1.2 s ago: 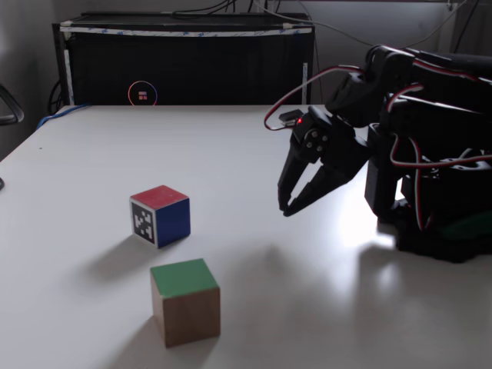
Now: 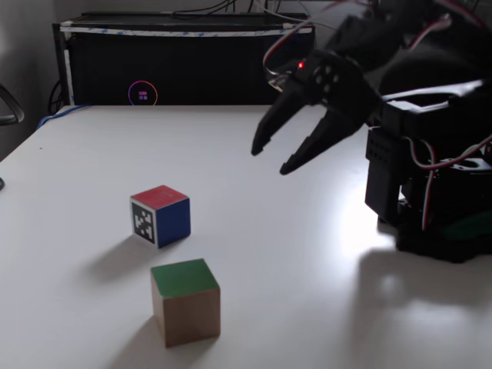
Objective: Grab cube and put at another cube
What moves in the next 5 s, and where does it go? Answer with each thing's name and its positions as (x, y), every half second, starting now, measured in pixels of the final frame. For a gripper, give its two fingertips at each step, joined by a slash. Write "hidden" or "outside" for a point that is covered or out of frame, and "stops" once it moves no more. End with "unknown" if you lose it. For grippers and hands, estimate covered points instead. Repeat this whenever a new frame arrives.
wooden cube with green top: (185, 302) (185, 302) (185, 302) (185, 302) (185, 302) (185, 302) (183, 304) (193, 255) (185, 207) (172, 162) (167, 153)
black robot gripper: (254, 153)/(283, 172) (209, 129)/(269, 163) (170, 191)/(255, 211) (151, 236)/(244, 245) (139, 279)/(235, 280) (136, 311)/(228, 305) (145, 316)/(217, 309) (155, 260)/(226, 262) (151, 208)/(215, 217) (143, 161)/(198, 175) (139, 151)/(190, 166)

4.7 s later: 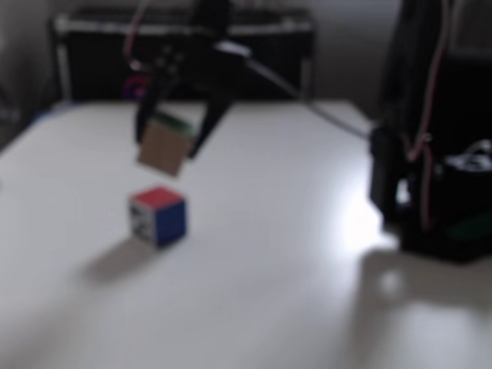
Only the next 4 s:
wooden cube with green top: (167, 144) (167, 159) (168, 171) (167, 173) stops
black robot gripper: (140, 142)/(191, 158) (139, 158)/(190, 171) (141, 172)/(191, 183) (144, 157)/(201, 174) (147, 142)/(210, 166) (150, 127)/(220, 157) (195, 155)/(242, 177) (239, 183)/(265, 197) (284, 211)/(288, 217)

